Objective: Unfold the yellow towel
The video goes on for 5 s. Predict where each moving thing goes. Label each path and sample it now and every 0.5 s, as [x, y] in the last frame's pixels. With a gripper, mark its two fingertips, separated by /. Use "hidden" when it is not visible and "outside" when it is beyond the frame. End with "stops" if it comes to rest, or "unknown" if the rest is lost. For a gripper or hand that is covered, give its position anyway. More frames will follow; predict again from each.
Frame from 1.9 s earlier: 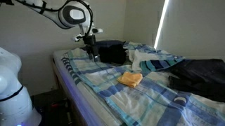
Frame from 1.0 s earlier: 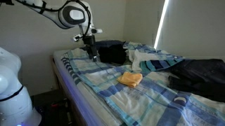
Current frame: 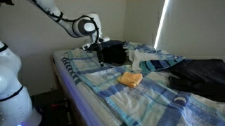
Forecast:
yellow towel: [130, 79] [130, 79] [130, 79] [130, 79] [130, 79] [130, 79] [130, 79] [130, 79] [131, 79] [133, 79] [136, 79]
gripper: [103, 66]/[101, 63] [114, 64]/[112, 61] [118, 66]/[116, 64] [120, 68]/[118, 65] [127, 75]/[123, 72] [129, 79]/[124, 75] [132, 79]/[127, 75] [132, 77]/[130, 76] [131, 77]/[131, 77] [142, 75]/[142, 75] [151, 76]/[151, 75]

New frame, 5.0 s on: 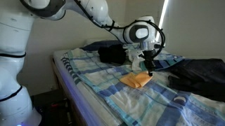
yellow towel: [136, 79] [139, 81] [139, 81] stops
gripper: [151, 76]/[151, 75] [155, 83]/[154, 83] [154, 81]/[150, 77] [149, 71]/[142, 67] [140, 73]/[134, 69] [137, 78]/[131, 74] [135, 83]/[129, 79] [137, 83]/[130, 79] [139, 84]/[133, 81] [139, 84]/[136, 82] [143, 83]/[136, 80]

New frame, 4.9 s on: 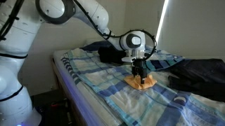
gripper: [142, 83]/[136, 80] [143, 83]/[136, 80] [145, 82]/[138, 79] [146, 82]/[140, 79] [147, 81]/[142, 79] [149, 81]/[142, 78] [150, 81]/[143, 78] [153, 79]/[145, 76] [154, 78]/[146, 75] [155, 77]/[147, 75] [158, 75]/[149, 73]

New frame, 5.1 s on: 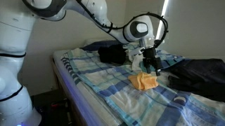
yellow towel: [143, 81] [143, 81] [143, 81] [143, 82] [143, 82] [144, 82] [144, 83] [146, 85] [150, 87] [153, 88] [154, 89]
gripper: [158, 75]/[149, 73] [159, 76]/[150, 74] [151, 81]/[144, 78] [146, 83]/[139, 79] [145, 84]/[142, 83] [150, 82]/[149, 82] [153, 88]/[152, 87] [156, 99]/[156, 98] [165, 101]/[165, 100] [171, 103]/[168, 97] [180, 92]/[172, 83]

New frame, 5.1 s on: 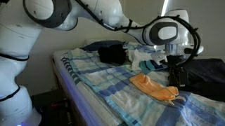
gripper: [181, 90]/[173, 81] [172, 81]/[164, 74] [156, 85]/[152, 79] [152, 86]/[148, 80] [151, 88]/[148, 82] [148, 92]/[148, 86] [148, 94]/[150, 87] [149, 94]/[150, 90] [150, 93]/[150, 93] [152, 90]/[152, 90] [150, 86]/[151, 85]

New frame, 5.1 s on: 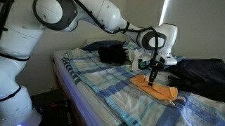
gripper: [150, 85]/[150, 85] [153, 83]/[153, 83] [157, 77]/[157, 77] [160, 73]/[160, 73] [160, 73]/[160, 73] [159, 73]/[159, 73] [157, 72]/[157, 71] [157, 73]/[157, 72] [160, 75]/[161, 69] [167, 75]/[169, 67] [158, 77]/[161, 72]

